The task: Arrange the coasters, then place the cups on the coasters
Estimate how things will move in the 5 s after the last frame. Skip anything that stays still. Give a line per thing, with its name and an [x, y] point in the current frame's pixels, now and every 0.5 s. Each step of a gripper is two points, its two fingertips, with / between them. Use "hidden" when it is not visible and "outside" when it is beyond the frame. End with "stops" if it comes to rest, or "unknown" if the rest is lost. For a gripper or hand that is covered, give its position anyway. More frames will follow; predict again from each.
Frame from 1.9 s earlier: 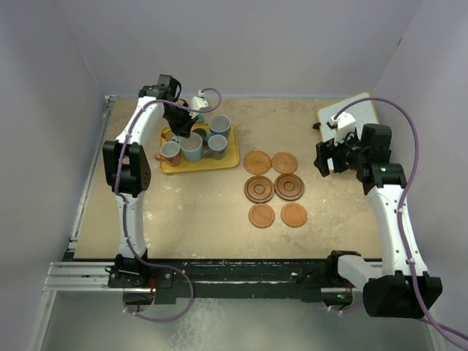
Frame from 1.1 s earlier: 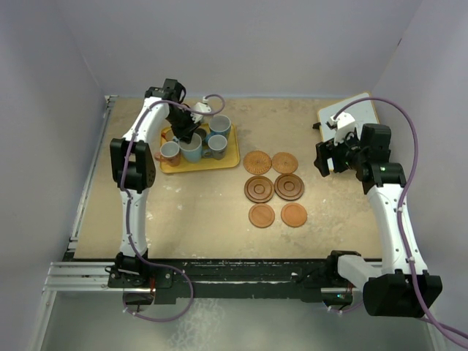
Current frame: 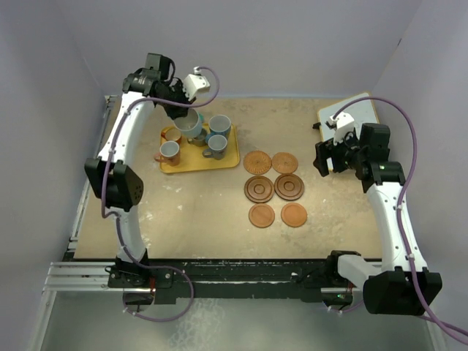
large light blue mug: [189, 124] [223, 130] [256, 135] [263, 136] [264, 138] [268, 141] [273, 144] [277, 144] [282, 143] [284, 148] [285, 152]
robot's left gripper: [188, 114]/[188, 115] [230, 124]/[231, 126] [254, 131]/[256, 132] [251, 132]/[253, 132] [254, 135]/[256, 135] [259, 139]/[261, 139] [265, 141]/[272, 143] [266, 141]/[276, 147] [235, 139]/[244, 145] [225, 143]/[235, 155] [223, 144]/[233, 157]
robot's right gripper: [314, 162]/[334, 152] [295, 147]/[313, 136] [274, 132]/[290, 125] [270, 137]/[284, 133] [267, 136]/[278, 134] [277, 139]/[278, 139] [284, 142]/[285, 142] [289, 141]/[289, 140] [295, 136]/[296, 135] [293, 145]/[294, 144] [293, 143]/[294, 143]

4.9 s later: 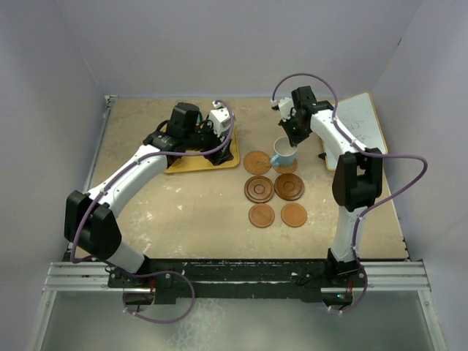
large darker blue mug: [219, 128] [219, 128] [219, 128] [219, 128] [219, 128] [219, 128] [219, 128] [221, 128] [224, 129] [226, 125] [228, 108]
robot's left gripper: [223, 145]/[233, 157] [223, 144]/[232, 157] [223, 144]/[232, 157] [221, 144]/[231, 157] [211, 136]/[223, 149] [199, 117]/[215, 128] [208, 115]/[220, 123] [214, 122]/[219, 126] [220, 123]/[222, 124] [221, 121]/[222, 122] [219, 97]/[221, 98]
robot's right gripper: [292, 144]/[293, 144] [294, 144]/[295, 144] [293, 145]/[294, 145] [292, 147]/[295, 145] [291, 145]/[298, 140] [296, 131]/[314, 118] [300, 150]/[319, 138] [298, 153]/[317, 141] [299, 153]/[318, 141] [301, 152]/[320, 140] [303, 151]/[322, 139]

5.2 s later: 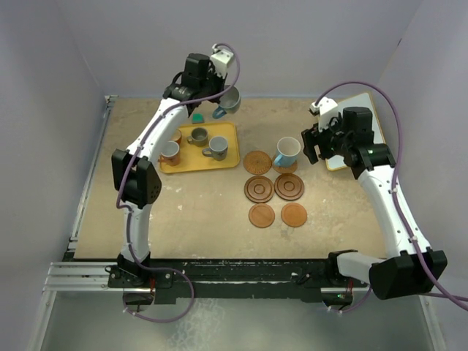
large darker blue mug: [228, 102] [242, 120] [256, 139] [256, 148] [256, 151] stops
robot's left gripper: [223, 92]/[224, 93] [242, 118]/[244, 119] [249, 132]/[251, 133] [250, 141]/[251, 142] [250, 145]/[251, 146] [250, 146]/[251, 147] [250, 146]/[253, 147] [249, 143]/[255, 145] [241, 125]/[253, 133] [223, 122]/[238, 136] [198, 120]/[212, 131]
robot's right gripper: [304, 150]/[324, 138] [310, 148]/[332, 138] stops

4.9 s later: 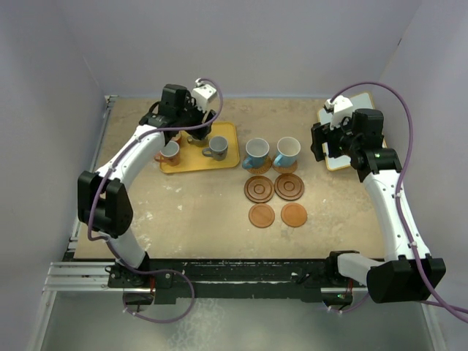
gray mug: [216, 147] [216, 147] [216, 147] [218, 148] [220, 148] [215, 142] [218, 132] [240, 130] [255, 132] [263, 134] [267, 135]
robot's left gripper: [197, 120]/[211, 131] [205, 128]/[215, 136] [211, 131]/[218, 137] [215, 136]/[220, 141] [219, 141]/[221, 143] [215, 138]/[216, 139] [210, 121]/[212, 122] [239, 122]/[240, 123] [253, 124]/[255, 125] [257, 124]/[258, 125] [261, 125]/[263, 126]
robot's right gripper: [312, 147]/[335, 137] [312, 147]/[335, 138] [312, 147]/[335, 138] [312, 147]/[335, 138] [312, 147]/[335, 138] [310, 148]/[333, 138] [286, 143]/[306, 131] [267, 128]/[284, 118] [263, 128]/[276, 122] [268, 126]/[279, 123] [274, 129]/[275, 128]

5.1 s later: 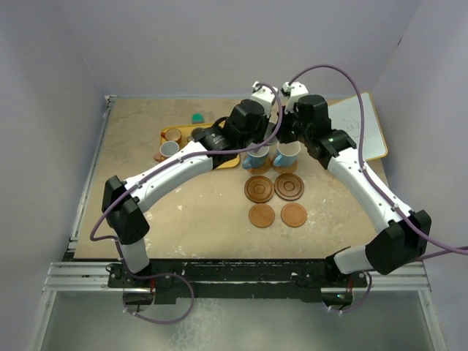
gray mug: [268, 135] [276, 139] [289, 151] [295, 175] [291, 179] stops
robot's left gripper: [262, 125]/[265, 126] [267, 130]/[273, 133] [250, 133]/[262, 148] [221, 129]/[234, 144] [217, 127]/[231, 142] [215, 127]/[229, 142] stops
robot's right gripper: [275, 129]/[276, 129] [283, 133]/[284, 132] [298, 143]/[299, 143] [301, 170]/[301, 169] [297, 173]/[297, 172] stops

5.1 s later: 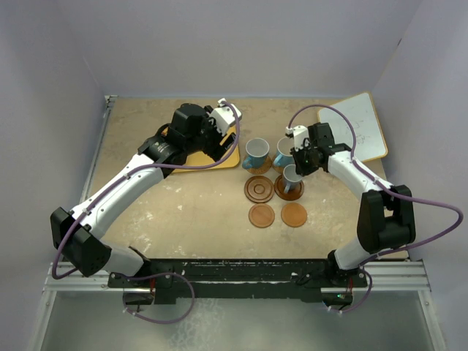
robot's left gripper: [215, 129]/[229, 146] [215, 130]/[229, 146] [215, 130]/[229, 146] [215, 130]/[229, 147] [214, 130]/[228, 147] [192, 124]/[209, 139] [152, 127]/[169, 136] [157, 136]/[167, 143] [163, 139]/[170, 146] [173, 145]/[175, 147] [174, 149]/[174, 149]
robot's right gripper: [296, 172]/[298, 171] [296, 173]/[297, 173] [297, 173]/[298, 172] [296, 174]/[299, 172] [295, 175]/[302, 171] [296, 160]/[308, 153] [293, 164]/[304, 156] [293, 168]/[303, 160] stops

